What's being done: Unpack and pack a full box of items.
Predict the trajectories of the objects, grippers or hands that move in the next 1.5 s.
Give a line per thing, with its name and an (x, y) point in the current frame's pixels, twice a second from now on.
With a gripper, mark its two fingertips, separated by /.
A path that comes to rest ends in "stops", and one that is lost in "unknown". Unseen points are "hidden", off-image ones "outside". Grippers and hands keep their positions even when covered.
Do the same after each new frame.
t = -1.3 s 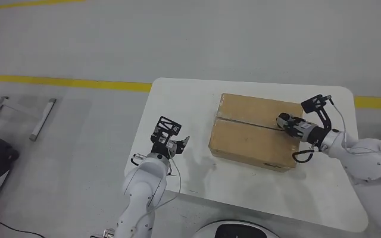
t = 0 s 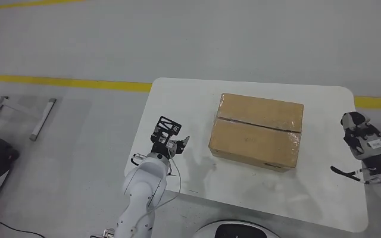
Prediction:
robot's left gripper: (157, 123)/(190, 140) (139, 117)/(177, 127) (146, 115)/(185, 128) (146, 115)/(185, 128)
robot's right gripper: (344, 113)/(345, 113) (358, 137)/(358, 137) (343, 142)/(365, 137) (335, 149)/(380, 140)

